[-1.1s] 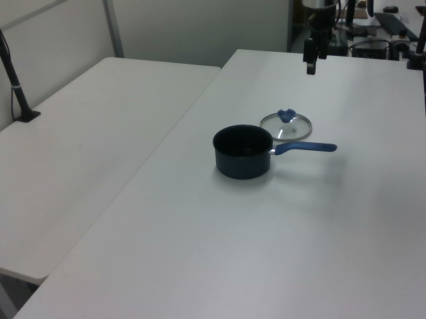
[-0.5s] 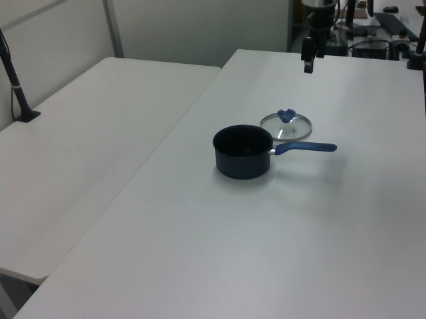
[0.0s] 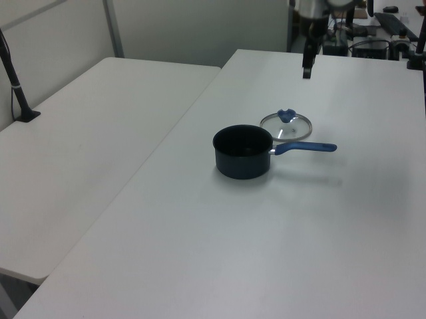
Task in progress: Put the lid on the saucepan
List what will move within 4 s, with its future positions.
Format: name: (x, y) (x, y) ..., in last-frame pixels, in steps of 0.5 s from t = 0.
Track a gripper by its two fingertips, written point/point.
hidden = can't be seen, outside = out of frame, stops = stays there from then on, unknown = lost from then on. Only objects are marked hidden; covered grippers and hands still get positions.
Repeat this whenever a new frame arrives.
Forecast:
glass lid with blue knob: (286, 126) (286, 126) (286, 126) (286, 126) (284, 122) (272, 111) (253, 125) (244, 135) (243, 139)
robot gripper: (306, 77)/(313, 62) (298, 104)/(297, 88) (291, 117)/(288, 102) (287, 121)/(285, 109) (284, 117)/(284, 110) (270, 105)/(273, 98) (252, 119)/(256, 112) (241, 128)/(248, 120) (238, 128)/(248, 112)

